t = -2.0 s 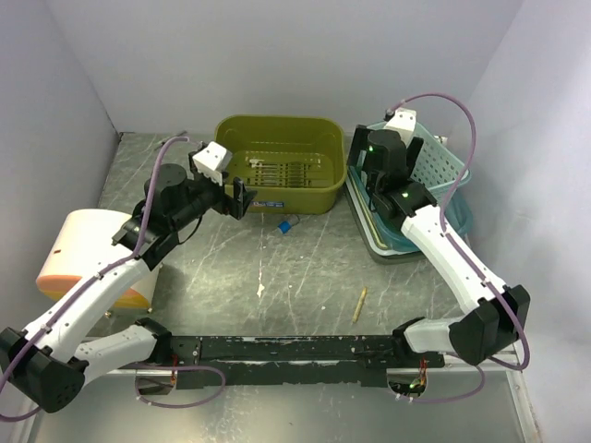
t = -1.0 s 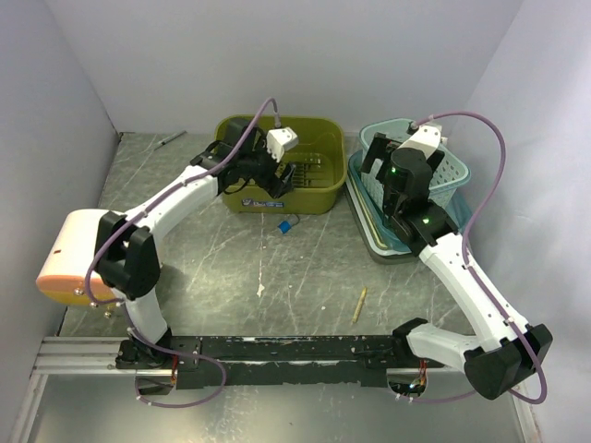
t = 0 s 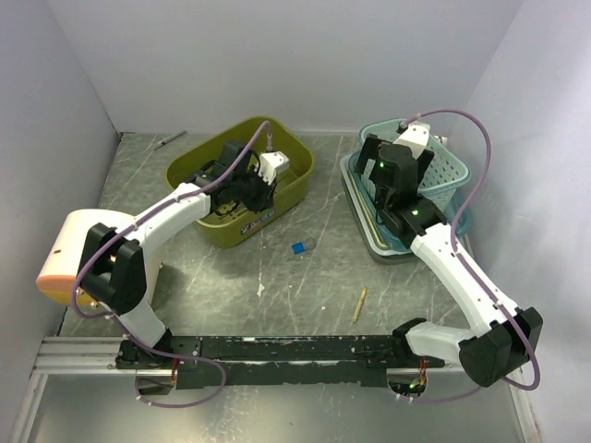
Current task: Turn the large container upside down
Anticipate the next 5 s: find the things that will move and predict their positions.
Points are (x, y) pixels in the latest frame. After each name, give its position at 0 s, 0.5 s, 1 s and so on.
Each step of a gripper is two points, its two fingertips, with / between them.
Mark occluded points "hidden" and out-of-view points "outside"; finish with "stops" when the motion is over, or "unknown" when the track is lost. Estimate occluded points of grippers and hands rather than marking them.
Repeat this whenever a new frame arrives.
large olive green container: (241, 181) (241, 178) (270, 162) (271, 164) (268, 167) (268, 167) (269, 168) (265, 168) (262, 168) (262, 168) (265, 165)
small blue and grey cylinder: (303, 246) (309, 263) (311, 270) (311, 275) stops
robot's left gripper: (270, 202)/(274, 207) (273, 199)/(274, 199) (286, 138)/(286, 138) (261, 140)/(261, 139) (248, 153)/(254, 137) (227, 134)/(247, 130) (241, 140)/(260, 144) (240, 141)/(252, 143) (238, 142)/(250, 143) (237, 144)/(253, 145) (218, 132)/(245, 133)
robot's right gripper: (369, 152)/(405, 163) (368, 153)/(404, 164) (369, 153)/(406, 165) (374, 154)/(410, 167) (372, 154)/(409, 166) (369, 158)/(405, 169) (314, 168)/(345, 162) (286, 202)/(299, 198) (278, 203)/(285, 199) (276, 204)/(276, 204) (261, 156)/(262, 156)

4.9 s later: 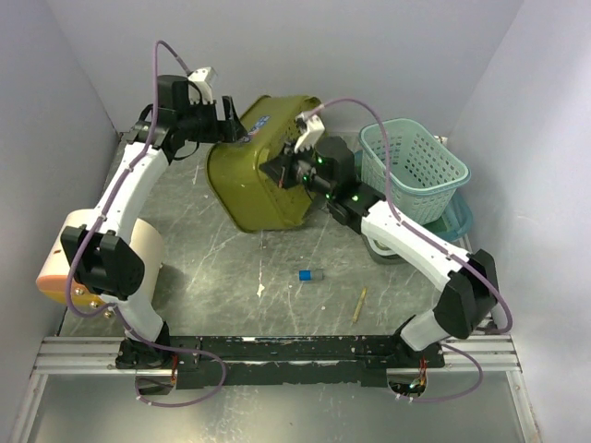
large olive green container: (264, 164) (274, 167) (265, 180) (267, 179) (267, 178) (266, 178) (260, 179) (227, 185) (193, 186) (188, 176) (166, 179)
robot's left gripper: (221, 132)/(248, 134) (186, 136)/(217, 134) (158, 141)/(193, 136) (205, 173)/(239, 179) (285, 207)/(308, 224) (289, 201)/(309, 216) (292, 203)/(303, 212) (278, 201)/(278, 201) (238, 192)/(238, 192) (228, 184)/(228, 184) (202, 190)/(202, 190)
robot's right gripper: (262, 165)/(263, 165) (235, 174)/(236, 174) (209, 183)/(229, 173) (332, 141)/(369, 141) (366, 133)/(405, 139) (360, 138)/(398, 143) (357, 139)/(394, 144) (361, 139)/(399, 144) (359, 142)/(397, 147) (357, 144)/(395, 148) (347, 148)/(383, 151)

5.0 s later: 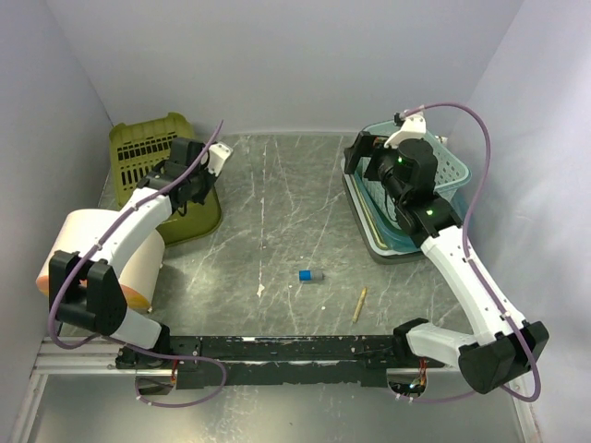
large olive green container: (164, 179) (158, 174) (162, 174) (162, 174) (162, 174) (161, 174) (160, 174) (160, 174) (158, 174) (151, 174) (151, 174)
mint perforated basket: (413, 173) (413, 173) (413, 173) (413, 173) (408, 174) (422, 171) (437, 151) (423, 149) (420, 151) (410, 153) (343, 143)
robot's left gripper: (201, 190)/(201, 190) (193, 184)/(193, 184) (181, 152)/(203, 167) (203, 141)/(233, 151) (241, 188)/(267, 194) (216, 201)/(244, 204) (208, 203)/(236, 206) (235, 173)/(263, 179) (217, 176)/(245, 180) (194, 200)/(224, 201) (210, 163)/(242, 164)
robot's right gripper: (347, 149)/(383, 152) (350, 147)/(387, 147) (349, 150)/(384, 144) (359, 162)/(383, 157) (368, 164)/(375, 162) (380, 157)/(383, 156) (391, 138)/(395, 138) (383, 136)/(387, 136) (381, 140)/(384, 139) (379, 142)/(382, 142) (356, 123)/(359, 122)

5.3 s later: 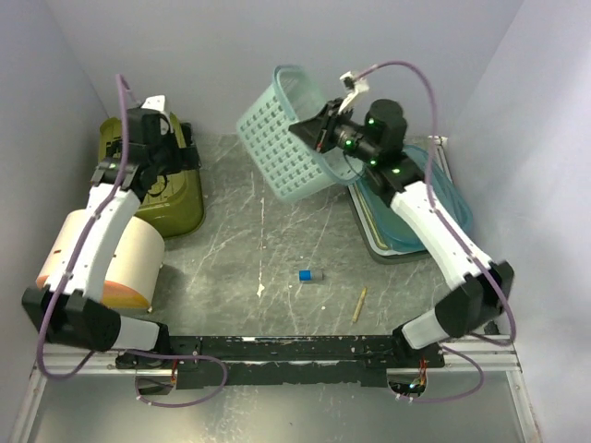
mint perforated basket: (297, 137) (276, 175) (266, 189) (265, 189) (265, 189) (270, 187) (288, 180) (290, 179) (292, 178) (275, 167) (249, 153)
robot's left gripper: (167, 162)/(200, 157) (168, 169)/(200, 164) (185, 178)/(215, 174) (197, 189)/(224, 184) (199, 189)/(226, 184) (200, 190)/(227, 185) (222, 200)/(243, 194) (248, 204)/(265, 201) (261, 187)/(279, 189) (245, 169)/(267, 171) (232, 169)/(258, 171)
robot's right gripper: (292, 126)/(295, 125) (268, 161)/(269, 162) (274, 152)/(293, 156) (278, 165)/(301, 157) (285, 186)/(300, 180) (290, 189)/(292, 189) (316, 184)/(319, 184) (320, 182)/(322, 183) (326, 183)/(328, 184) (318, 178)/(320, 180) (282, 163)/(284, 164)

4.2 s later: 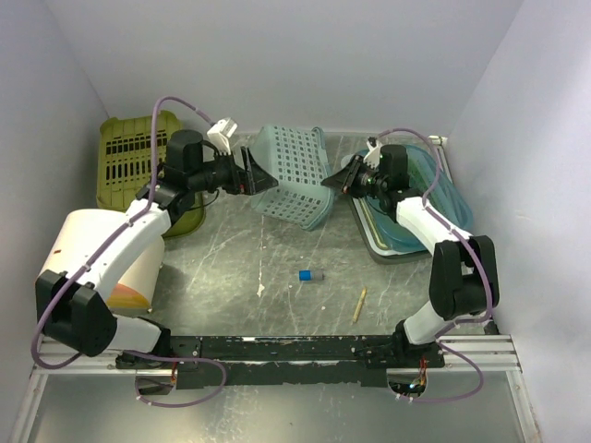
mint perforated basket: (293, 177) (267, 163) (240, 148) (245, 154) (247, 157) (244, 157) (241, 157) (237, 155) stops
translucent blue tub: (411, 198) (411, 198) (411, 198) (411, 198) (411, 198) (411, 198) (412, 198) (420, 199) (395, 142) (315, 163) (297, 177)
robot's left gripper: (258, 181)/(277, 183) (240, 166)/(264, 168) (230, 168)/(256, 170) (226, 168)/(253, 169) (241, 172)/(268, 175) (274, 194)/(298, 201) (277, 172)/(301, 179) (266, 169)/(291, 175) (265, 145)/(292, 152) (192, 123)/(224, 121) (199, 137)/(230, 134)
robot's right gripper: (326, 183)/(328, 184) (307, 171)/(309, 173) (272, 161)/(274, 162) (273, 174)/(292, 180) (328, 142)/(358, 144) (354, 193)/(377, 192) (362, 198)/(370, 198) (374, 184)/(377, 184) (363, 135)/(367, 135) (302, 149)/(303, 150) (306, 153)/(305, 155)

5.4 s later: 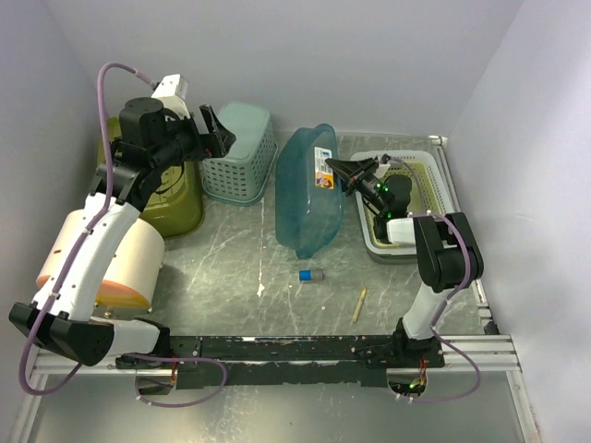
translucent blue tub: (309, 190) (311, 198) (311, 189) (317, 183) (324, 178) (315, 171) (309, 163) (313, 170) (315, 181) (314, 186) (314, 188)
robot's left gripper: (204, 139)/(234, 136) (211, 140)/(240, 138) (215, 145)/(243, 143) (216, 147)/(244, 146) (247, 168)/(276, 172) (261, 185)/(290, 191) (271, 207)/(299, 215) (289, 212)/(315, 221) (286, 212)/(313, 224) (305, 196)/(337, 205) (308, 203)/(339, 209)
robot's right gripper: (327, 162)/(326, 164) (333, 161)/(337, 175) (319, 148)/(328, 161) (317, 152)/(336, 168) (330, 139)/(356, 150) (320, 134)/(345, 145) (311, 124)/(336, 135) (314, 136)/(340, 144) (314, 145)/(339, 153) (315, 149)/(339, 159) (315, 151)/(339, 161)

